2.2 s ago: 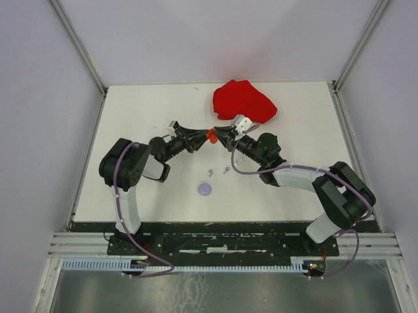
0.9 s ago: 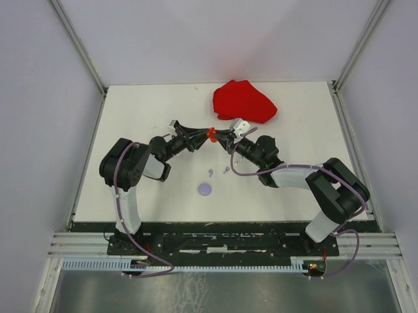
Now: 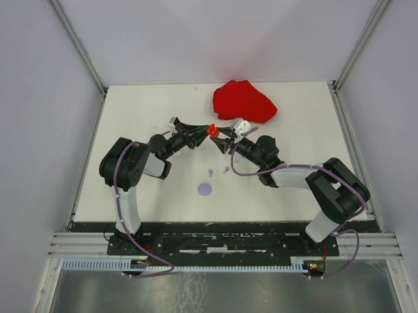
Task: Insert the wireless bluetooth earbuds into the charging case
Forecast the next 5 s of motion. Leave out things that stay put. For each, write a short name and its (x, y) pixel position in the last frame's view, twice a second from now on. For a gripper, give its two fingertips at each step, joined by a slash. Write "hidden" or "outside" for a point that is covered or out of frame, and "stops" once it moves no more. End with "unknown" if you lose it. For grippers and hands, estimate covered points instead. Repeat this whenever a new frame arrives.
orange charging case: (213, 131) (214, 134) (213, 128) (213, 128) (213, 134) (212, 136) (210, 136) (211, 137) (213, 137) stops
robot's left gripper: (211, 129)/(210, 126) (211, 132)/(210, 129) (210, 126)/(208, 123) (210, 127)/(208, 124) (211, 133)/(209, 130) (210, 137)/(208, 134) (208, 139)/(206, 136) (210, 135)/(208, 132) (214, 136)/(214, 133) (212, 137)/(214, 135) (210, 140)/(212, 137)
robot's right gripper: (210, 138)/(216, 129) (222, 116)/(237, 107) (231, 136)/(251, 126) (216, 148)/(232, 136) (209, 143)/(225, 130) (211, 140)/(228, 127) (221, 140)/(240, 129) (228, 139)/(249, 130) (232, 145)/(253, 137) stops

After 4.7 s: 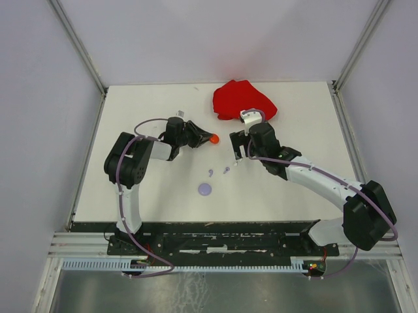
robot's left gripper: (211, 138)/(212, 136) (205, 141)/(214, 131) (179, 124)/(190, 112) (160, 135)/(170, 122) (151, 139)/(161, 125) (139, 140)/(147, 125) (138, 145)/(146, 129) stops
robot's right gripper: (235, 146)/(255, 138) (232, 150)/(252, 142) (204, 149)/(219, 139) (181, 158)/(194, 147) (174, 158)/(186, 149) (168, 162)/(180, 152) (168, 168)/(180, 156) (170, 164)/(180, 150) (170, 163)/(179, 149) (169, 161)/(177, 150) (171, 159)/(177, 150)

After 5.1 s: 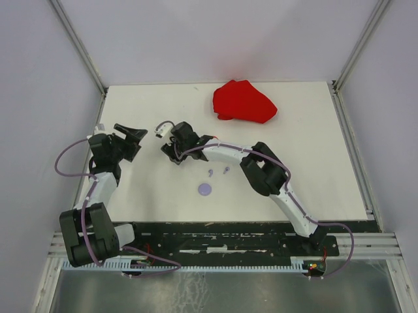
robot's left gripper: (140, 146)/(146, 131) (158, 145)/(163, 132) (184, 139)/(189, 129) (193, 136)/(198, 129) (198, 138)/(202, 132) (200, 140)/(204, 135) (201, 140)/(204, 137) (201, 140)/(203, 137) (202, 139)/(203, 137) (202, 139)/(203, 137) (200, 135)/(201, 134)
robot's right gripper: (172, 159)/(178, 151) (185, 148)/(191, 140) (197, 145)/(203, 135) (200, 148)/(205, 139) (200, 148)/(205, 139) (201, 147)/(206, 137) (200, 147)/(206, 137) (201, 146)/(207, 137) (202, 147)/(207, 137) (201, 148)/(208, 136) (206, 130)/(222, 118)

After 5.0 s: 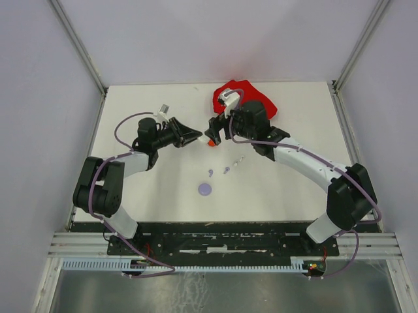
white charging case: (201, 137) (205, 134) (208, 133) (209, 132) (208, 129) (207, 127) (206, 125) (194, 122) (195, 127) stops
robot's left gripper: (201, 136)/(202, 134) (204, 132)/(205, 130) (205, 130)/(206, 128) (206, 129)/(206, 127) (205, 127)/(205, 125) (204, 127)/(204, 124) (204, 124)/(203, 122) (191, 121)/(190, 119) (191, 125)/(190, 123) stops
robot's right gripper: (206, 132)/(221, 119) (212, 127)/(232, 122) (213, 134)/(233, 130) (214, 136)/(233, 132) (216, 136)/(235, 132) (212, 134)/(231, 130) (211, 132)/(230, 129) (227, 138)/(247, 135) (239, 156)/(254, 152) (235, 162)/(249, 161) (231, 160)/(244, 160)

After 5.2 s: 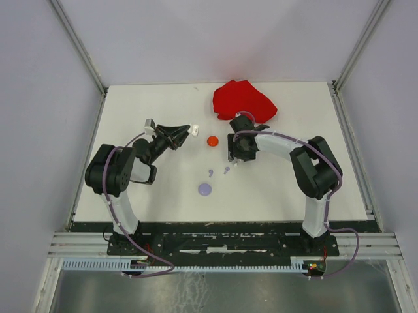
white charging case: (194, 130) (194, 130) (194, 130) (194, 130) (194, 130) (194, 131) (194, 131) (200, 134) (207, 134) (213, 133) (214, 135)
white earbud: hidden (242, 158) (242, 158) (242, 158) (242, 158) (242, 158) (242, 158) hidden hidden hidden (214, 130)
robot's left gripper: (191, 128)/(189, 126) (190, 129)/(189, 126) (190, 129)/(189, 126) (190, 128)/(189, 126) (190, 128)/(189, 126) (191, 129)/(189, 127) (191, 129)/(189, 127) (198, 133)/(197, 130) (206, 131)/(205, 128) (211, 131)/(210, 128) (214, 131)/(213, 129)
robot's right gripper: (231, 160)/(244, 160) (230, 155)/(243, 155) (236, 154)/(247, 152) (238, 156)/(247, 154) (239, 156)/(246, 154) (240, 156)/(244, 155) (241, 155)/(243, 155) (230, 126)/(233, 126) (223, 120)/(225, 119) (218, 121)/(220, 120) (214, 129)/(216, 127)

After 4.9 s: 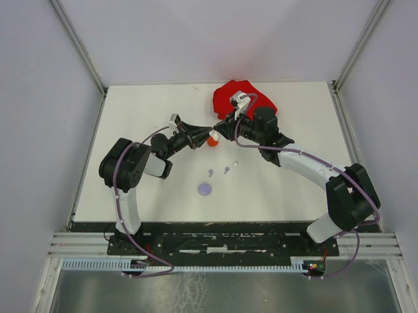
white charging case: (214, 135) (214, 135) (215, 134) (215, 132) (215, 130) (210, 131) (204, 132) stops
white earbud: (214, 130) (214, 132) (214, 132) (214, 132) hidden (209, 130) (204, 131) stops
robot's left gripper: (213, 131)/(212, 128) (214, 131)/(213, 129) (214, 131)/(213, 128) (214, 129)/(213, 127) (215, 129)/(214, 126) (203, 129)/(202, 126) (202, 130)/(201, 127) stops
robot's right gripper: (214, 127)/(216, 125) (213, 129)/(215, 128) (214, 131)/(215, 129) (214, 131)/(216, 129) (211, 133)/(220, 124) (231, 127)/(247, 122) (241, 159)/(257, 154) (240, 165)/(255, 159) (238, 166)/(253, 160) (237, 165)/(252, 158) (234, 160)/(248, 154)

